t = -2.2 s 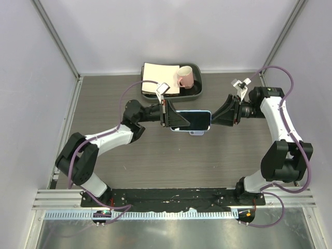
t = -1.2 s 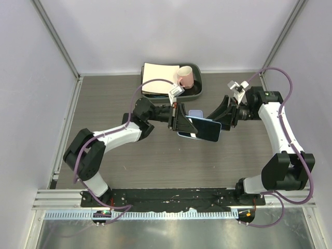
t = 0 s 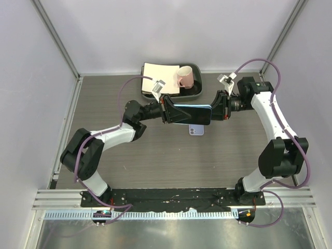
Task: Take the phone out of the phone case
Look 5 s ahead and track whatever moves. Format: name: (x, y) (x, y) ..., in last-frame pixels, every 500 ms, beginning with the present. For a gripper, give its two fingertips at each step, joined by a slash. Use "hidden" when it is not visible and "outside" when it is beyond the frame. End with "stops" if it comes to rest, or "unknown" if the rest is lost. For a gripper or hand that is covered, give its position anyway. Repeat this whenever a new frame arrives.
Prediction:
black phone with blue edge: (191, 115) (189, 115) (189, 117) (188, 121) (188, 124) (190, 126) (194, 126) (200, 124) (208, 123) (216, 122) (227, 121)
light blue phone case: (192, 114) (190, 114) (189, 117) (188, 121) (188, 124) (190, 126) (194, 126) (200, 123) (208, 123) (217, 122) (227, 121)
robot's left gripper: (191, 114)/(191, 115) (189, 113)/(189, 114) (186, 112)/(188, 116) (177, 106)/(182, 111) (167, 101)/(175, 111) (168, 99)/(173, 115) (186, 103)/(190, 123) (180, 101)/(184, 122) (181, 102)/(183, 124) (205, 109)/(206, 130) (206, 108)/(209, 129)
robot's right gripper: (201, 118)/(201, 117) (199, 116)/(198, 116) (197, 118)/(197, 118) (197, 122)/(197, 122) (197, 124)/(197, 124) (200, 128)/(199, 127) (205, 126)/(205, 125) (210, 125)/(209, 124) (216, 125)/(217, 124) (224, 124)/(225, 123) (233, 124)/(234, 123)

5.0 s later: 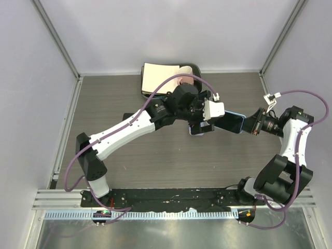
black phone with blue edge: (227, 121) (228, 117) (205, 121) (196, 121) (195, 122) (193, 123) (193, 123) (193, 124) (193, 126) (193, 124) (190, 118)
light blue phone case: (227, 121) (228, 117) (205, 121) (196, 121) (195, 122) (193, 123) (193, 123) (193, 124) (194, 127) (197, 127) (205, 124)
robot's left gripper: (207, 107)/(209, 129) (206, 105)/(208, 127) (206, 105)/(208, 128) (202, 111)/(203, 133) (197, 109)/(197, 130) (199, 112)/(199, 132) (200, 115)/(200, 133) (200, 117)/(200, 132) (200, 119)/(202, 133) (200, 118)/(203, 131) (198, 109)/(202, 121)
robot's right gripper: (233, 124)/(234, 123) (235, 119)/(235, 119) (210, 128)/(211, 129) (202, 117)/(202, 117) (202, 124)/(203, 124) (200, 124)/(201, 125) (200, 124)/(201, 125) (200, 125)/(201, 125) (201, 125)/(201, 125) (203, 125)/(203, 125) (209, 123)/(210, 123)

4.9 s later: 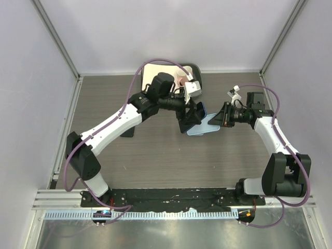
black phone with blue edge: (192, 118) (178, 118) (155, 114) (150, 120) (150, 124) (148, 122) (148, 122) (147, 125) stops
light blue phone case: (203, 125) (211, 121) (214, 118) (215, 117) (216, 116) (216, 116) (216, 116) (216, 116) (216, 117) (215, 126) (212, 137)
robot's left gripper: (198, 110)/(201, 122) (180, 107)/(189, 117) (153, 103)/(165, 106) (146, 114)/(158, 114) (144, 120)/(156, 119) (143, 117)/(155, 116) (143, 117)/(155, 116) (140, 120)/(155, 118) (141, 117)/(157, 115) (149, 99)/(164, 103) (187, 112)/(189, 128)
robot's right gripper: (209, 123)/(210, 123) (217, 120)/(218, 120) (221, 117)/(222, 117) (222, 115)/(224, 115) (223, 115)/(224, 115) (223, 115)/(225, 115) (223, 115)/(225, 115) (223, 115)/(225, 115) (223, 116)/(225, 116) (223, 120)/(225, 119) (219, 135)/(219, 133)

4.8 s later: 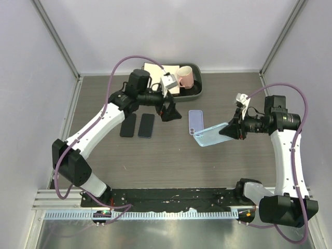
light blue phone case: (213, 135) (212, 142) (209, 144) (204, 141) (184, 131) (176, 124) stops
robot's left gripper: (175, 102)/(182, 117) (196, 131)/(196, 148) (204, 143)/(203, 151) (204, 145)/(204, 146) (178, 130)/(179, 131) (174, 131)/(176, 131) (179, 128)/(180, 128) (174, 124)/(184, 119) (163, 126)/(176, 121) (148, 111)/(164, 113) (103, 102)/(122, 104)
robot's right gripper: (220, 132)/(221, 130) (216, 139)/(217, 137) (215, 141)/(215, 139) (214, 141)/(216, 135) (215, 130)/(227, 118) (216, 125)/(229, 116) (216, 125)/(230, 116) (216, 126)/(230, 116) (217, 125)/(231, 116) (235, 116)/(257, 112) (261, 114)/(285, 118)

